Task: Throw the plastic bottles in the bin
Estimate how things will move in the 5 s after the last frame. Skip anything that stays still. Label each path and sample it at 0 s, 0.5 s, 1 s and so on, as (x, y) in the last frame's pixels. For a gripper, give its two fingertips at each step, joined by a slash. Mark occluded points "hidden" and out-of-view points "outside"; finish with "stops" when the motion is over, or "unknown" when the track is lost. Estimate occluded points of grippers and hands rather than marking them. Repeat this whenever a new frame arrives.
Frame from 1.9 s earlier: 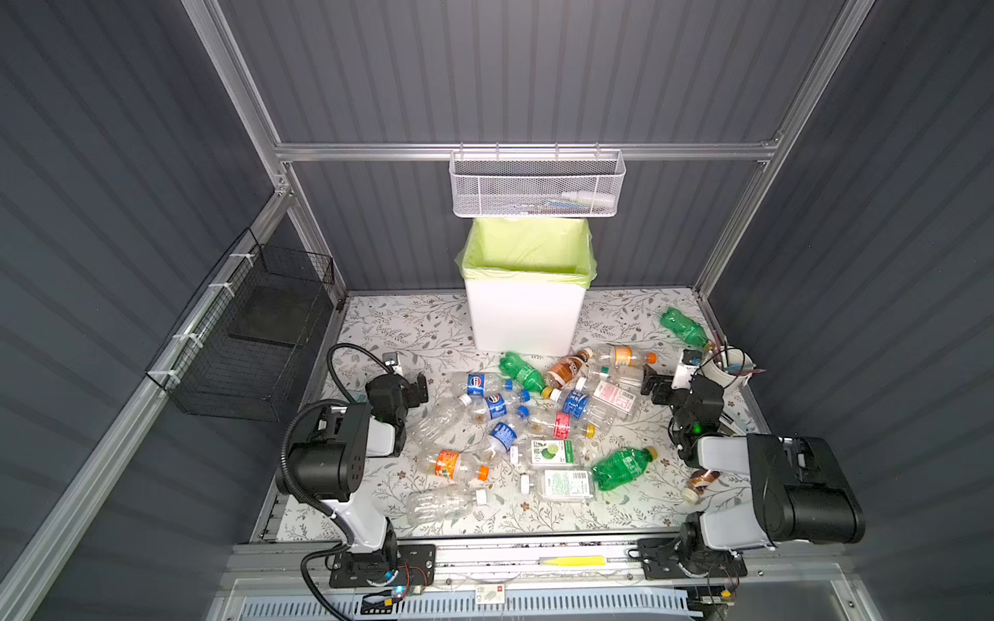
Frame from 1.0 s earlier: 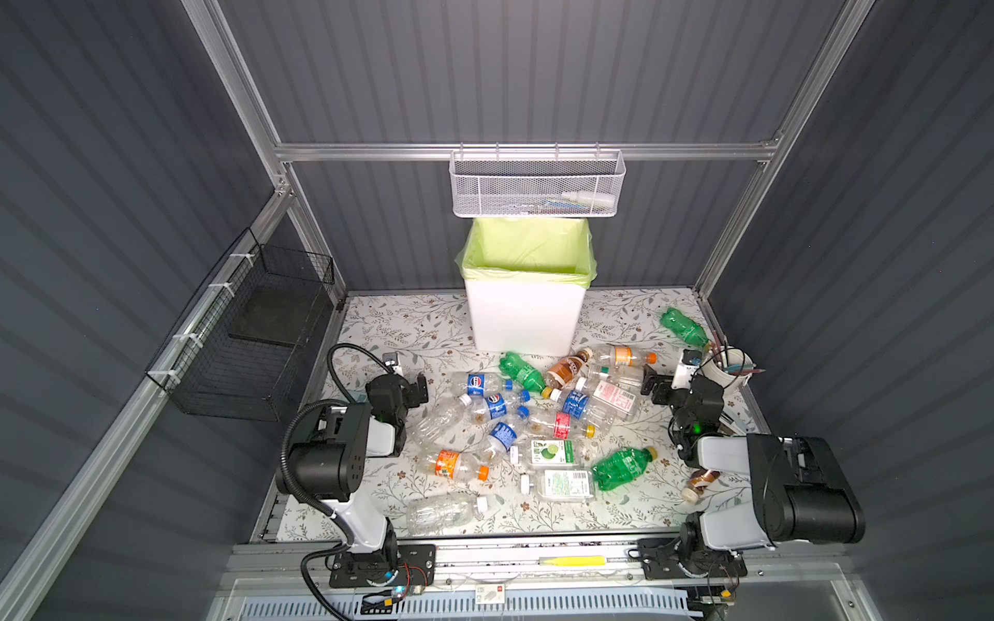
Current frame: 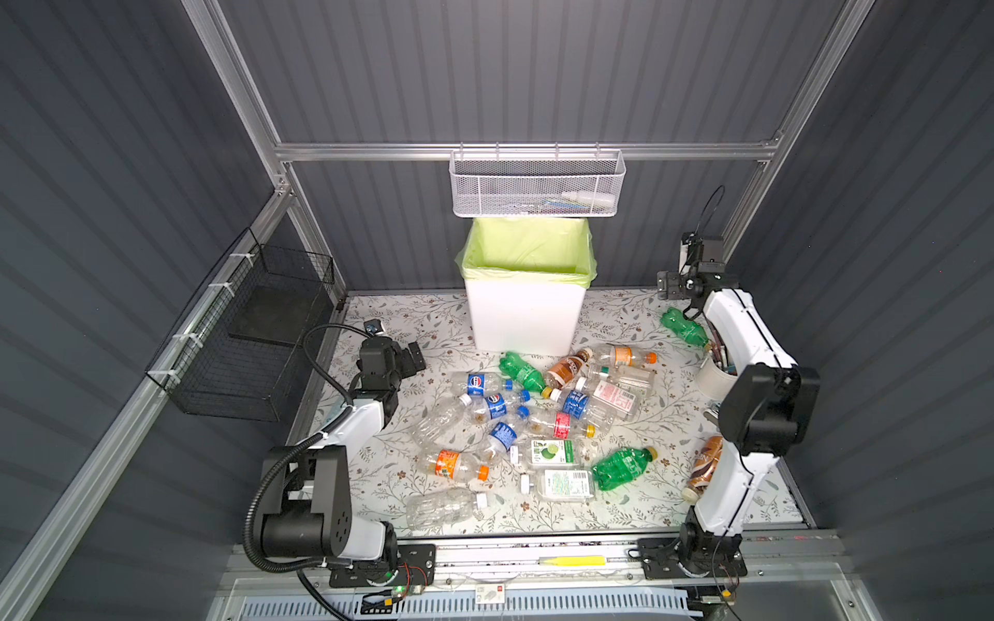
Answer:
green bottle with yellow cap: (685, 328) (686, 330) (687, 331) (688, 332) (688, 332) (690, 311) (692, 289) (707, 241) (607, 191) hidden hidden
robot's left gripper: (380, 357)/(414, 346) (382, 361)/(417, 350) (385, 364)/(419, 353) (387, 367)/(420, 356) (389, 371)/(422, 360) (390, 374)/(423, 363) (389, 376)/(423, 364) (384, 377)/(418, 363) (384, 374)/(417, 360) (380, 372)/(415, 359) (396, 370)/(434, 363)
robot's right gripper: (665, 284)/(705, 280) (668, 306)/(704, 298) (662, 319)/(695, 312) (662, 325)/(690, 319) (659, 325)/(690, 318) (664, 335)/(685, 329) (653, 312)/(672, 309) (701, 222)/(727, 224) (591, 172)/(612, 170) (590, 202)/(630, 200) (639, 328)/(681, 339)

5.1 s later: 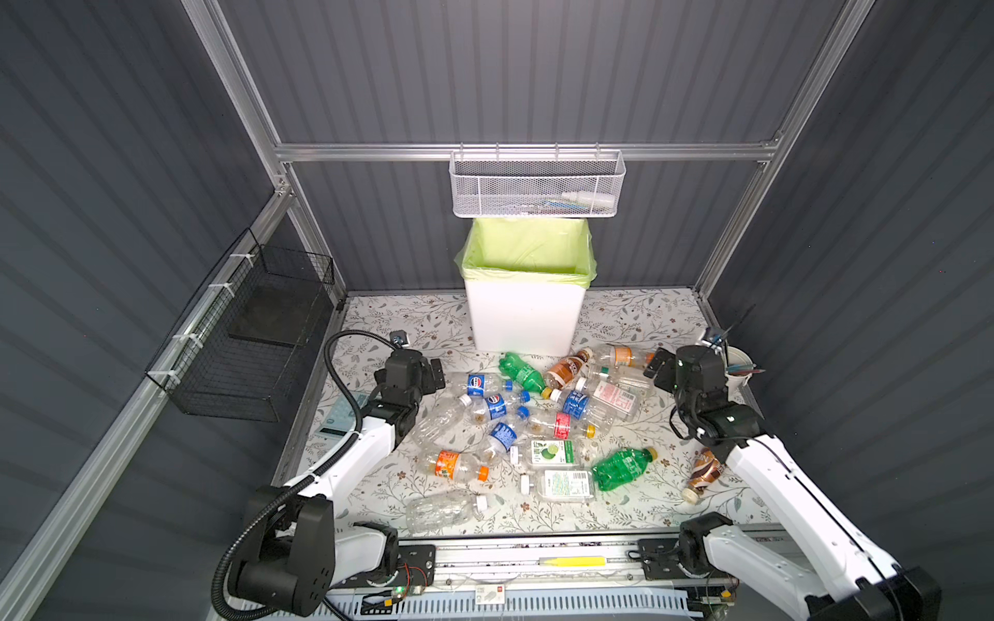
brown coffee bottle: (710, 466) (710, 466) (707, 467) (693, 464) (682, 463) (678, 463) (677, 466) (670, 471) (662, 469) (688, 413) (784, 234)
robot's right gripper: (659, 352)/(701, 370) (717, 406)/(746, 445) (706, 422)/(730, 461) (696, 421)/(716, 452) (688, 423)/(701, 441) (685, 409)/(707, 440) (672, 415)/(698, 445) (662, 439)/(690, 467) (666, 443)/(685, 461) (696, 375)/(718, 391) (824, 178)/(850, 198)

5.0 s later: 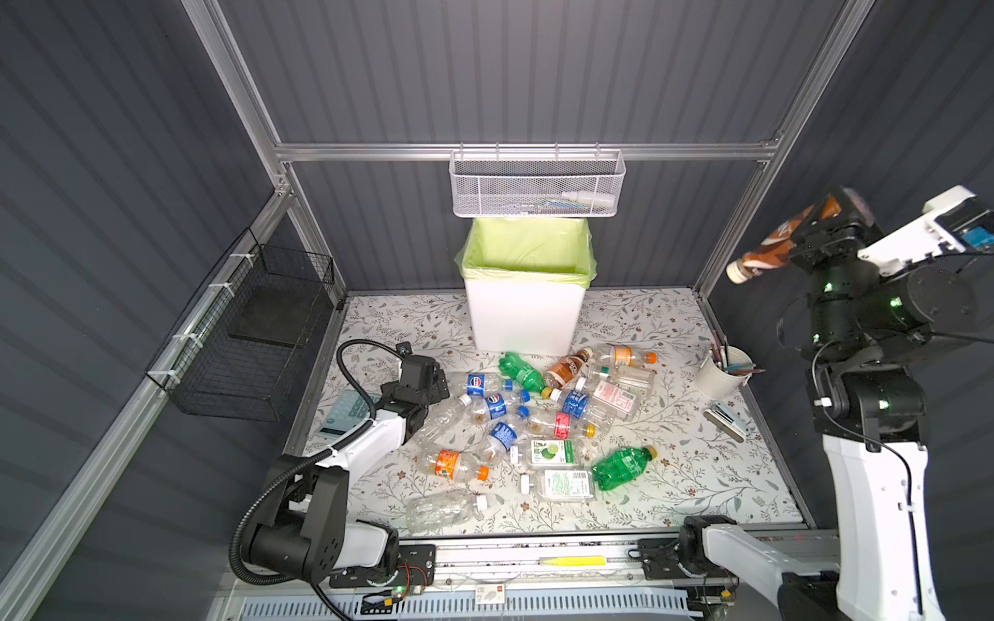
brown coffee bottle: (797, 236) (601, 206) hidden hidden hidden hidden hidden hidden hidden hidden hidden
clear unlabeled bottle: (444, 508) (444, 508) (444, 508) (444, 508) (444, 508) (444, 508) (444, 508) (444, 508) (444, 508) (452, 471) (515, 297)
robot's left gripper: (400, 387)/(437, 377) (400, 386)/(437, 376) (397, 383)/(434, 372) (388, 391)/(427, 377) (379, 390)/(417, 375) (369, 378)/(407, 363) stops
robot's right gripper: (823, 188)/(849, 208) (607, 161)/(631, 175) (648, 147)/(688, 166) (638, 278)/(673, 294) (514, 359)/(544, 341) (432, 475)/(448, 434) (432, 521)/(439, 477) (437, 533)/(439, 491) (443, 531)/(443, 501) (443, 499)/(446, 469) (513, 304)/(535, 277)

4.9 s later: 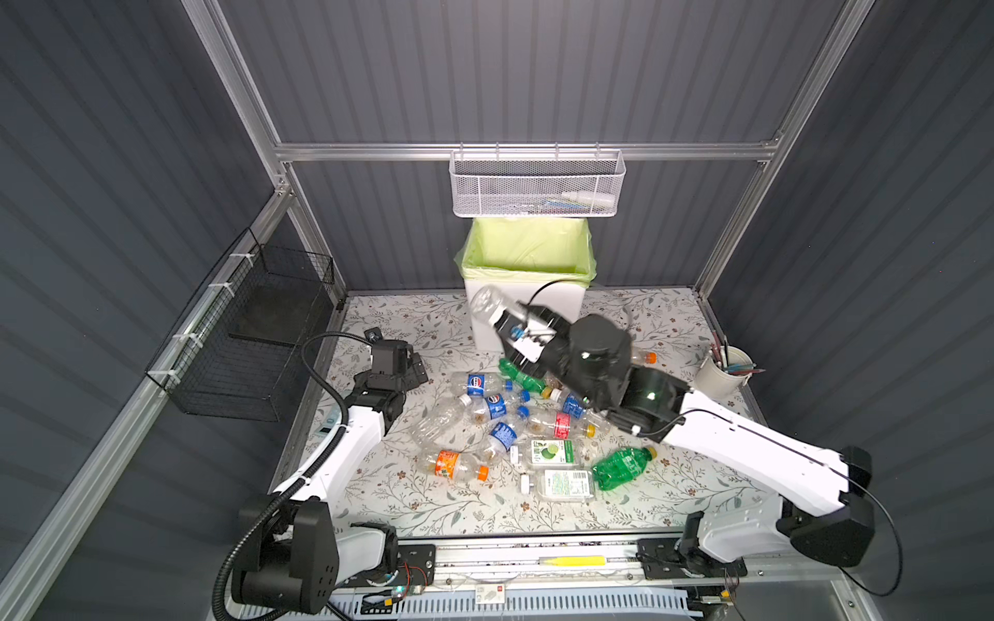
clear unlabeled bottle: (502, 317) (598, 169) (520, 259) hidden hidden hidden hidden hidden hidden hidden hidden
square bottle with white-green label: (559, 484) (559, 484) (559, 484) (559, 484) (559, 484) (559, 484) (559, 484) (565, 452) (575, 404) (576, 342) (540, 206)
robot's left gripper: (374, 376)/(412, 362) (383, 372)/(420, 359) (401, 369)/(440, 362) (445, 360)/(484, 371) (548, 413)/(563, 454) (569, 465)/(572, 506) (569, 471)/(571, 509) (569, 476)/(570, 508) (572, 474)/(573, 503) (577, 327)/(595, 357) (524, 172)/(556, 188)
robot's right gripper: (497, 331)/(515, 305) (575, 186)/(606, 168) (549, 212)/(591, 196) (618, 248)/(665, 246) (665, 355)/(702, 375) (669, 377)/(701, 402) (668, 376)/(699, 402) (665, 379)/(696, 404) (665, 378)/(696, 403) (667, 376)/(698, 400) (668, 371)/(699, 394)

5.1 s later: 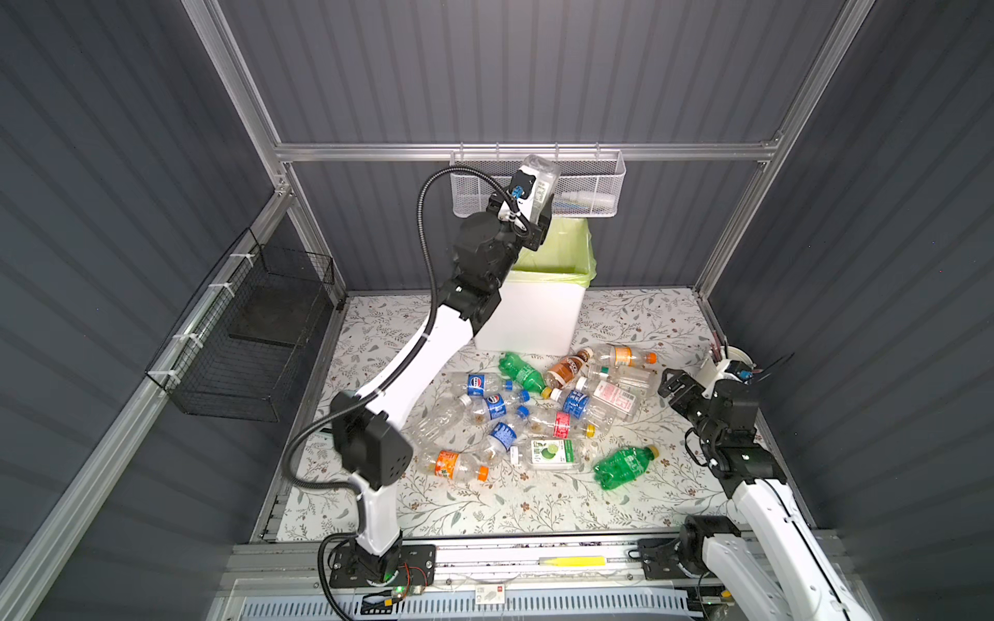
green bottle with yellow cap: (624, 466) (624, 466) (624, 466) (624, 467) (624, 468) (624, 469) (624, 470) (638, 399) (685, 271) (702, 163) hidden
robot's left gripper: (518, 182)/(549, 195) (489, 183)/(536, 195) (481, 233)/(524, 245) (462, 272)/(505, 283) (454, 298)/(496, 307) (452, 307)/(493, 316) (448, 317)/(489, 326) (439, 332)/(480, 338) (423, 356)/(464, 356) (420, 364)/(461, 361) (417, 368)/(458, 364)
robot's right gripper: (666, 371)/(697, 394) (669, 377)/(695, 405) (633, 415)/(656, 449) (610, 430)/(637, 463) (620, 431)/(649, 465) (616, 451)/(644, 487) (612, 457)/(636, 487) (617, 426)/(637, 445) (654, 271)/(684, 275) (599, 173)/(627, 171) (567, 220)/(607, 219)

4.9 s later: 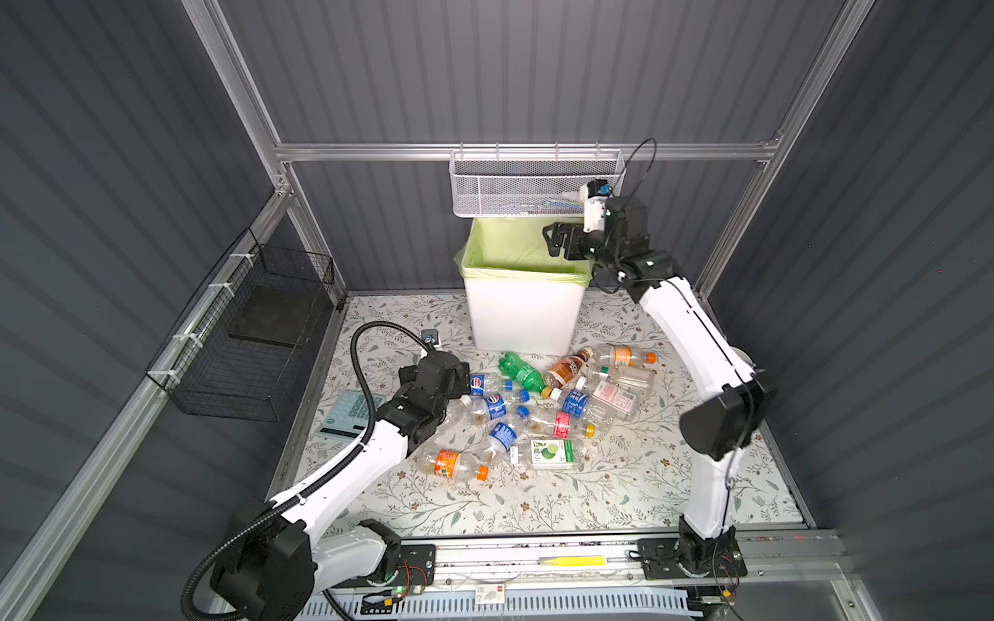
clear bottle with orange label and cap: (453, 464) (453, 464) (453, 464) (453, 464) (452, 469) (447, 452) (441, 413) (455, 216) hidden hidden hidden
robot's left gripper: (419, 368)/(459, 365) (413, 386)/(453, 374) (405, 432)/(438, 403) (421, 468)/(450, 437) (429, 482)/(454, 455) (440, 474)/(453, 458) (432, 405)/(447, 392) (444, 220)/(471, 215) (508, 231)/(547, 233) (454, 198)/(504, 200) (452, 312)/(492, 316)
robot's right gripper: (543, 230)/(579, 229) (618, 238)/(660, 242) (660, 335)/(696, 352) (657, 356)/(692, 374) (657, 354)/(692, 374) (657, 354)/(692, 374) (659, 354)/(694, 373) (673, 346)/(710, 366) (664, 344)/(700, 363) (659, 348)/(693, 368) (622, 362)/(657, 375)

